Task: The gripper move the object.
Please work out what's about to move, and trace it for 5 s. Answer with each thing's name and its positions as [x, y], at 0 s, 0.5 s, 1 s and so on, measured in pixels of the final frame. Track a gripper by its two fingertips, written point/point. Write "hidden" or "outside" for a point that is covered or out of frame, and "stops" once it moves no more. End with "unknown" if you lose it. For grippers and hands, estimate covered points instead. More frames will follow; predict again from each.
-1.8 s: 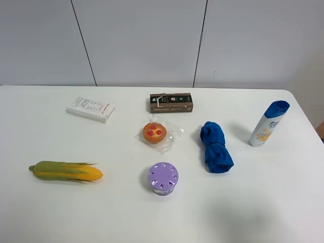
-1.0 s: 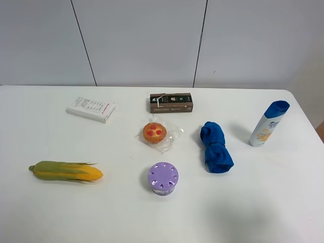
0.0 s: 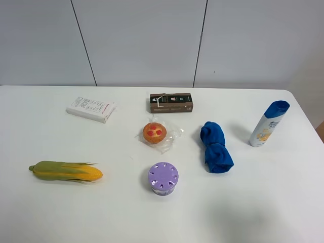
fruit tart in clear plastic wrapper: [156, 133] [156, 133] [156, 133] [156, 133] [156, 133] [156, 134] [156, 135] [156, 136] [164, 109] [182, 70] [211, 60]
black robot gripper: outside [48, 61]/[51, 52] [112, 86]/[117, 79] [156, 116]/[162, 110] [158, 133]/[166, 124] [155, 140]/[165, 128] [155, 142]/[163, 130] [154, 144]/[162, 131] [164, 117]/[170, 103] [184, 77]/[187, 61] [213, 69]/[210, 53]

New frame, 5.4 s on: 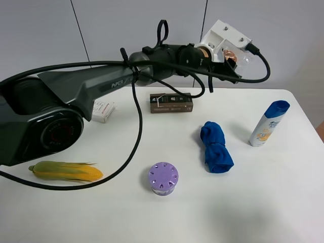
fruit tart in clear plastic wrapper: [230, 58] [227, 74] [223, 90] [221, 101] [221, 104] stops
black robot gripper: [232, 68]/[226, 53] [229, 85]/[223, 69] [225, 101]/[220, 86] [224, 111]/[219, 96] [226, 114]/[220, 97] [218, 113]/[216, 101] [209, 113]/[212, 104] [179, 116]/[185, 110] [101, 115]/[106, 108] outside outside

